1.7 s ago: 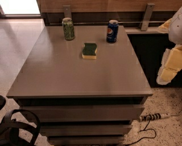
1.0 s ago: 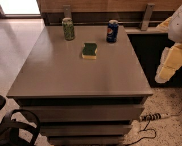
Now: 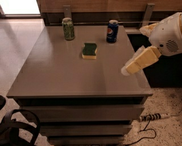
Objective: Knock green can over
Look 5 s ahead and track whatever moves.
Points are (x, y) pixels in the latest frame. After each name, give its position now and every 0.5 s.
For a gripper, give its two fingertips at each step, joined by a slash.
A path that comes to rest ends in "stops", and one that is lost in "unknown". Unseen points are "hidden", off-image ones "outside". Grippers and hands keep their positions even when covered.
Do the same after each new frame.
robot gripper: (124, 72)/(141, 29) (107, 56)/(133, 24) (99, 44)/(128, 22) (95, 36)/(124, 21) (91, 35)/(120, 21) (82, 32)/(108, 19) (75, 30)/(100, 18) (70, 30)/(94, 18) (63, 31)/(87, 19) (60, 33)/(84, 20) (59, 34)/(83, 21)

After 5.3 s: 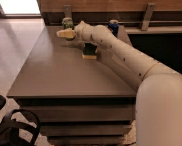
green can: (69, 29) (69, 29) (69, 29) (67, 29) (66, 30) (65, 30) (65, 30) (67, 29) (69, 28) (71, 27) (74, 26)
robot gripper: (58, 34)/(82, 22) (57, 33)/(80, 22) (57, 32)/(76, 22) (60, 29)/(69, 24) (59, 29)/(68, 24) (59, 29)/(67, 25) (58, 30)/(67, 25) (60, 30)/(68, 25) (62, 29)/(69, 24) (65, 29)/(71, 24) (67, 29)/(73, 24)

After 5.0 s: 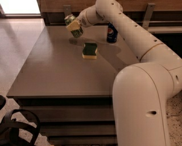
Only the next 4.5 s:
green can: (74, 26) (74, 26) (73, 28) (71, 32) (70, 34) (69, 35) (67, 37) (66, 38) stops
robot gripper: (67, 29)/(73, 24) (67, 30)/(72, 25) (67, 32)/(71, 27) (65, 36)/(69, 31) (64, 39)/(68, 33) (64, 40)/(67, 34) (63, 42)/(66, 35) (61, 43)/(65, 36) stops

